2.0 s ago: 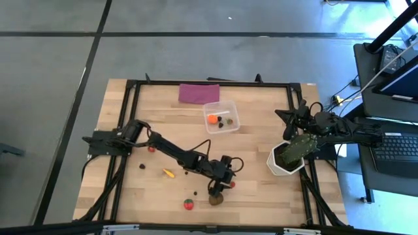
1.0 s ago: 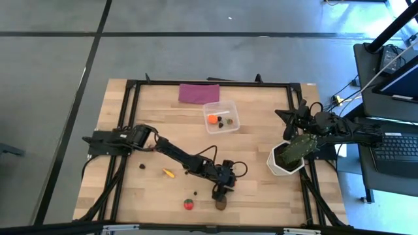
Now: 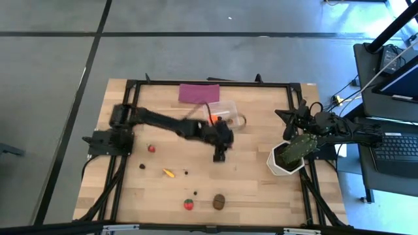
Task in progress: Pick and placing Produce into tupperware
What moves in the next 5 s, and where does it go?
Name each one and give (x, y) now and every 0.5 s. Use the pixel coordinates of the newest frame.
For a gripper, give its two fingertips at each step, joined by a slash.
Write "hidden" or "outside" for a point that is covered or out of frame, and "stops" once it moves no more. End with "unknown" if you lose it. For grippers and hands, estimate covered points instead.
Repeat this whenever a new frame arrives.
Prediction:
robot's left gripper: (232, 141)/(232, 146) (219, 117)/(221, 121) (217, 122)/(219, 127) (219, 119)/(221, 125) (205, 133)/(204, 141) (196, 157)/(195, 163) (185, 166)/(184, 172) (188, 167)/(187, 172) (189, 171)/(189, 176) stops

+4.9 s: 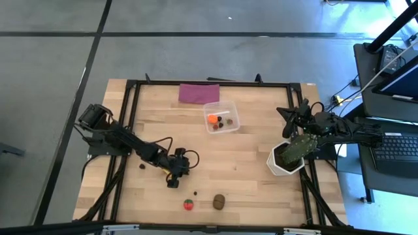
robot's left gripper: (187, 172)/(187, 174) (210, 160)/(209, 161) (220, 117)/(220, 117) (220, 119)/(220, 119) (215, 105)/(216, 107) (208, 113)/(207, 125) (203, 138)/(200, 151) (201, 174)/(196, 184) (203, 191)/(198, 199) (201, 191)/(197, 199) (199, 190)/(195, 198)

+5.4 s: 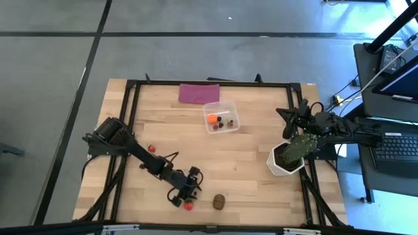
robot's left gripper: (202, 191)/(198, 198) (200, 195)/(197, 200) (198, 195)/(196, 198) (197, 196)/(195, 200) (196, 196)/(194, 199) (195, 196)/(195, 197) (197, 192)/(196, 193) (218, 153)/(218, 154) (224, 115)/(225, 115) (224, 120)/(225, 122) (226, 115)/(228, 122)

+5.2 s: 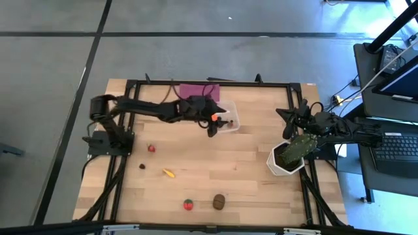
small yellow banana: (168, 173) (168, 173) (168, 173) hidden hidden hidden hidden hidden hidden hidden (226, 120)
robot's left gripper: (226, 112)/(228, 122) (189, 130)/(188, 143) (172, 155)/(169, 167) (175, 169)/(171, 180) (172, 170)/(168, 180) (171, 172)/(169, 177) (172, 174)/(172, 174) (196, 165)/(196, 166) (231, 111)/(231, 111) (229, 116)/(229, 117) (227, 115)/(228, 118)

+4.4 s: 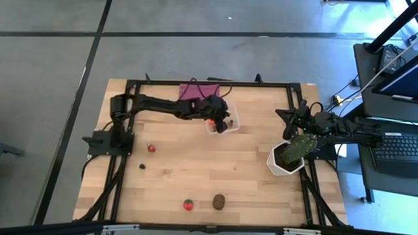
robot's left gripper: (229, 114)/(229, 114) (228, 116)/(229, 118) (217, 101)/(219, 106) (163, 112)/(170, 122) (139, 128)/(151, 131) (143, 146)/(155, 146) (145, 149)/(156, 149) (146, 151)/(156, 150) (147, 150)/(155, 150) (152, 149)/(157, 150) (201, 130)/(203, 131)

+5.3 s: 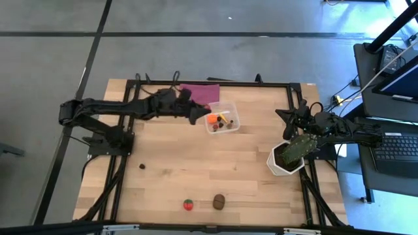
small leafy strawberry: (207, 108) (221, 112) hidden hidden hidden (227, 123) stops
robot's left gripper: (210, 108)/(211, 111) (222, 113)/(225, 115) (222, 116)/(226, 119) (222, 116)/(226, 119) (222, 116)/(226, 119) (220, 113)/(224, 118) (179, 125)/(183, 135) (157, 148)/(156, 158) (147, 159)/(146, 169) (143, 163)/(142, 173) (143, 163)/(142, 172)

